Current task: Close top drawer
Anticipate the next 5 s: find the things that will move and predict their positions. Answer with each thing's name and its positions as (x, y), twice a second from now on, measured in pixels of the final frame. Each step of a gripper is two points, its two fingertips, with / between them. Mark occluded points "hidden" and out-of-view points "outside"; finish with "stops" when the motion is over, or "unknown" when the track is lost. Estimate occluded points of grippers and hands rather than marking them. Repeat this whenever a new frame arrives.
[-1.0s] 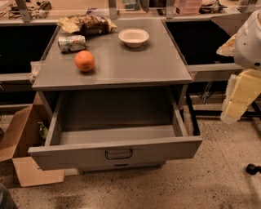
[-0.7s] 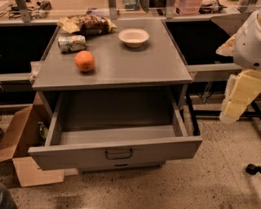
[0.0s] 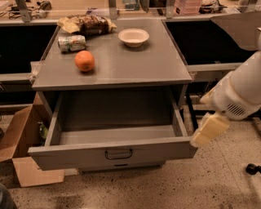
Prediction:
grey drawer with black handle: (116, 128) (116, 128) (116, 128) (116, 128) (116, 126) (116, 120) (115, 110) (115, 103) (115, 103) (115, 100) (115, 97)
robot gripper with yellow fingers: (195, 143)/(202, 100) (183, 139)/(186, 126) (183, 133)/(186, 127) (178, 144)/(181, 139) (173, 145)/(176, 141) (170, 141)/(173, 137) (168, 130)/(171, 126) (167, 122)/(170, 118) (166, 118)/(169, 115) (163, 113)/(166, 109) (164, 109)/(167, 106)

